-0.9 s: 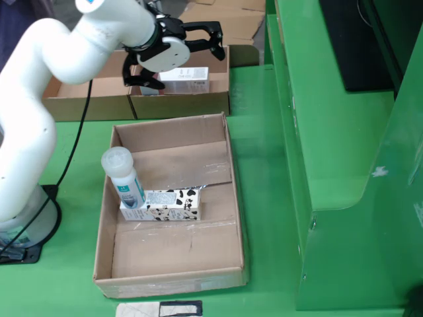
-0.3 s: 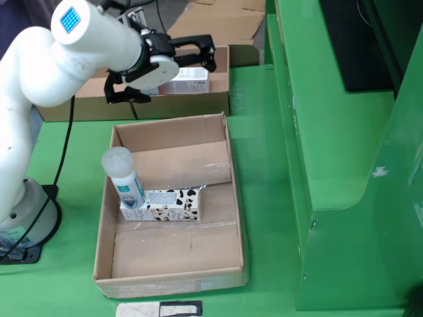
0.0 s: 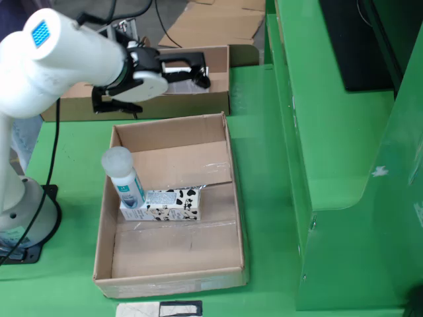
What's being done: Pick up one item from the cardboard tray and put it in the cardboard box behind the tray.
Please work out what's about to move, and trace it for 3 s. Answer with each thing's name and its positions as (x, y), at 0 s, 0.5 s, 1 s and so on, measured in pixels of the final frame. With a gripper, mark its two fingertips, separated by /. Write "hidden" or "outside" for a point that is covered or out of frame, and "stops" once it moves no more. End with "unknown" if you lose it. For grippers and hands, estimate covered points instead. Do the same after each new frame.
robot's right gripper: (152, 111)/(210, 89) (132, 141)/(190, 133) (117, 191)/(173, 211) (93, 227)/(140, 269) (90, 228)/(137, 271) stops

